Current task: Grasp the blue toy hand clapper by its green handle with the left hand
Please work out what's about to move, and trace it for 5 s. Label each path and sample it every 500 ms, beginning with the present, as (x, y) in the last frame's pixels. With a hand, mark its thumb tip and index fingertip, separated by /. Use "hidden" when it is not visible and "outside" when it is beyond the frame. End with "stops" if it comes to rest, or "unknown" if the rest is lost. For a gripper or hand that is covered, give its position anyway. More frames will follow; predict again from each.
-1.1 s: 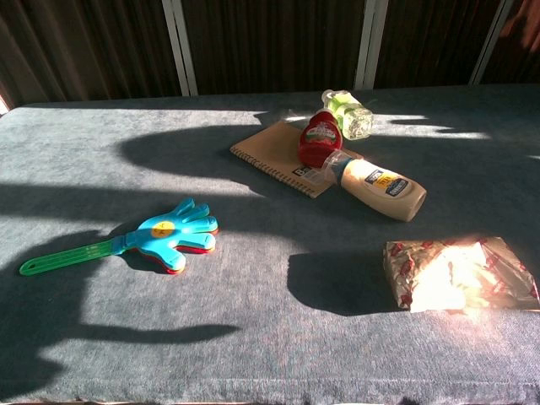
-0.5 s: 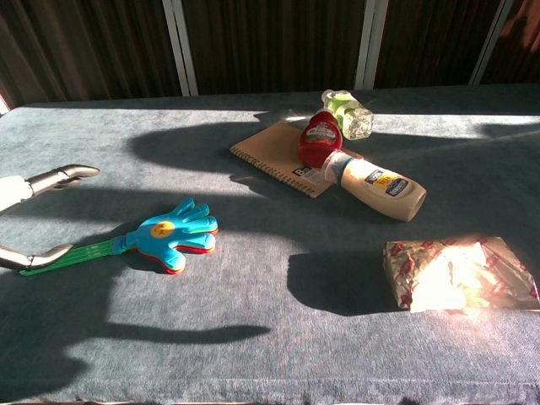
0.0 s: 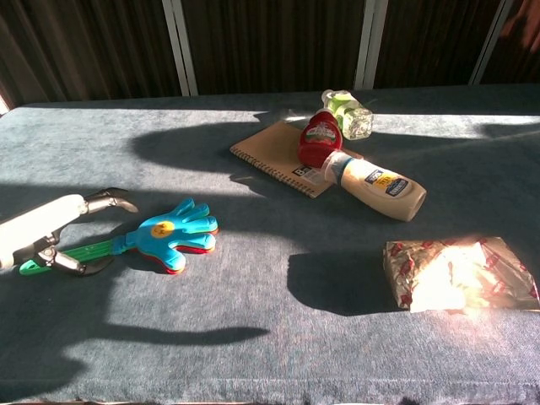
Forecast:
blue toy hand clapper with green handle: (142, 240) (142, 240) (140, 238) (138, 235) (143, 224) (126, 153) (4, 46) (172, 209) (2, 17) (130, 143) (172, 209)
left five-fingered robot hand: (113, 258)/(138, 211) (116, 255)/(137, 219) (118, 251)/(129, 229) (116, 247)/(126, 229) (116, 231)/(129, 213) (102, 172)/(114, 154) (2, 40)/(19, 40) (135, 219)/(154, 197) (0, 24)/(8, 15) (106, 157)/(116, 135) outside

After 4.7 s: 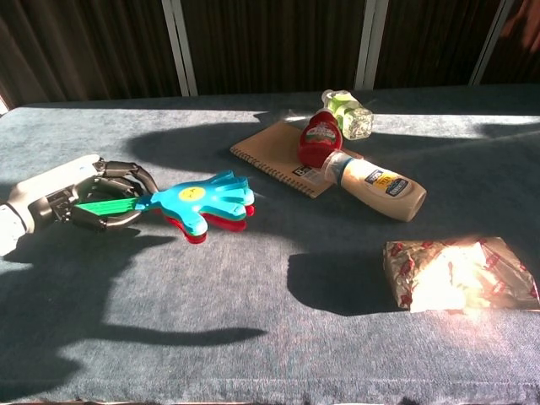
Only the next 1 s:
blue toy hand clapper with green handle: (175, 203) (171, 213) (167, 222)

